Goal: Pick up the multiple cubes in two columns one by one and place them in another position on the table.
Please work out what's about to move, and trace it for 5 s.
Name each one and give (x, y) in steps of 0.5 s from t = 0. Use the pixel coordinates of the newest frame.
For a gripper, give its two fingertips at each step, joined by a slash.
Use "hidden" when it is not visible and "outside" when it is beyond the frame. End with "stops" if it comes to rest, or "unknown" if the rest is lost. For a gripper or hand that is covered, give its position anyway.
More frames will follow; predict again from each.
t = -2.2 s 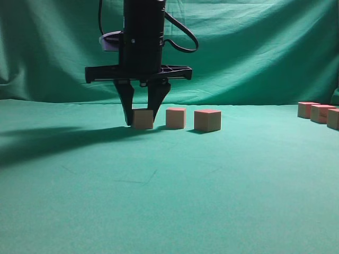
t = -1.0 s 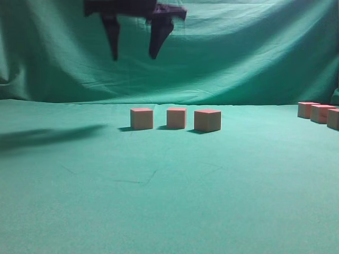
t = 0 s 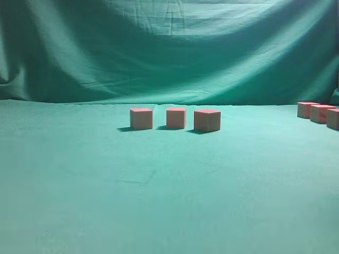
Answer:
pink cube: hidden hidden hidden hidden hidden hidden hidden (237, 20) (144, 31) (123, 80) (120, 105)
black robot gripper: outside outside outside outside outside outside outside (228, 23)/(255, 17) outside (108, 82)/(137, 85) (106, 108)/(134, 109)

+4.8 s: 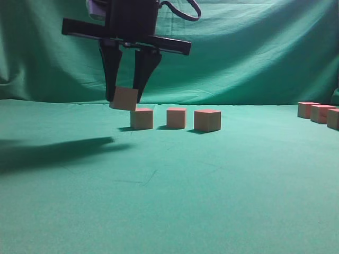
pink cube: (123, 98) (116, 112) (117, 108) (122, 120) stops
black robot gripper: (110, 101)/(138, 103) (102, 116)/(131, 116) (103, 112)/(130, 112) (109, 123)/(136, 122) stops

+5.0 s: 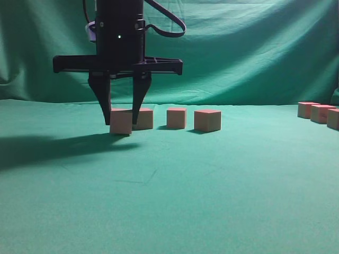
black robot gripper: (108, 125)/(135, 124) (107, 125)/(134, 124) (106, 125)/(134, 124) outside outside outside outside (329, 22)/(338, 19) outside (324, 106)/(338, 104) (317, 117)/(338, 116)

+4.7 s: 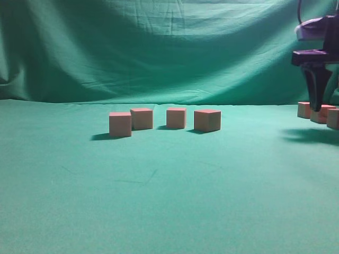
pink cube: (338, 120) (338, 120) (312, 101) (259, 62) (203, 36) (141, 77) (121, 106) (130, 123) (131, 123) (131, 123) (136, 127)
black robot gripper: (316, 111)/(338, 110) (318, 121)/(338, 119) (298, 108)/(316, 105) (245, 70)/(269, 66) (190, 45)/(218, 40) (128, 89)/(154, 81) (107, 118)/(133, 110) (116, 134)/(143, 126) (117, 134)/(144, 126) (119, 133)/(146, 126) (123, 138)/(149, 130)

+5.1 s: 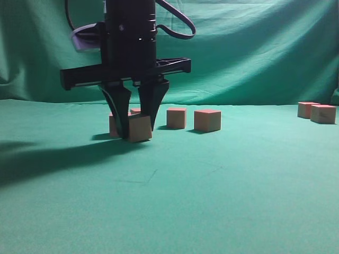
black robot gripper: (124, 139)/(150, 131) (123, 139)/(149, 131) (119, 140)/(151, 131) (115, 141)/(153, 131) (110, 142)/(154, 130) outside outside outside outside outside outside

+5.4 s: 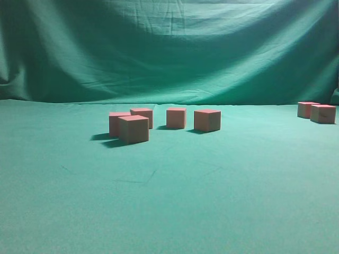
pink cube: hidden hidden hidden (329, 28) (265, 27) (185, 59) (162, 109) (155, 131) (155, 130) (156, 123) (157, 116)
black robot gripper: outside outside outside (317, 34)/(338, 33) (254, 35)/(279, 33) (176, 70)/(196, 65) (155, 121)/(173, 112) (149, 143)/(167, 133) (148, 141)/(166, 132) (149, 134)/(168, 126) (149, 126)/(169, 120)

